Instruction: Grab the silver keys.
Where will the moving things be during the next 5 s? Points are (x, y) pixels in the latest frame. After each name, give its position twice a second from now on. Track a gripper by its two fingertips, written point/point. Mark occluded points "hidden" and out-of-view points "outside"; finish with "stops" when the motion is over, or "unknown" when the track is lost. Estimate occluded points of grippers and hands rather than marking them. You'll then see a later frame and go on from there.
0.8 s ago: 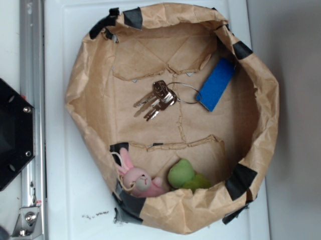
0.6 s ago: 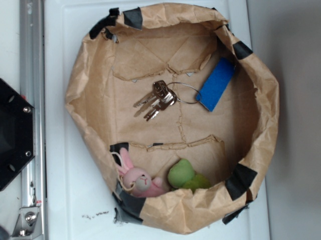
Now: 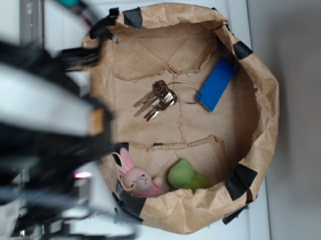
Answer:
robot's right gripper: (91, 117)/(87, 190) (158, 94)/(151, 150) (155, 79)/(147, 131) (155, 79)/(147, 131) (173, 79)/(163, 125) (179, 74)/(170, 117) (184, 69)/(175, 112) (193, 76)/(184, 115) (187, 89)/(180, 115) (179, 97)/(176, 108) (178, 95)/(175, 106)

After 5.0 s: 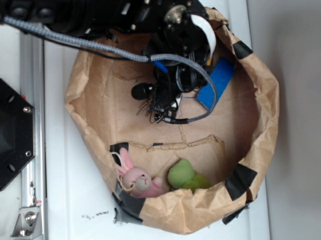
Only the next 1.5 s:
robot's right gripper: (178, 95)/(175, 106) (176, 87)/(175, 98) (173, 89)/(172, 103) (175, 89)/(175, 103)

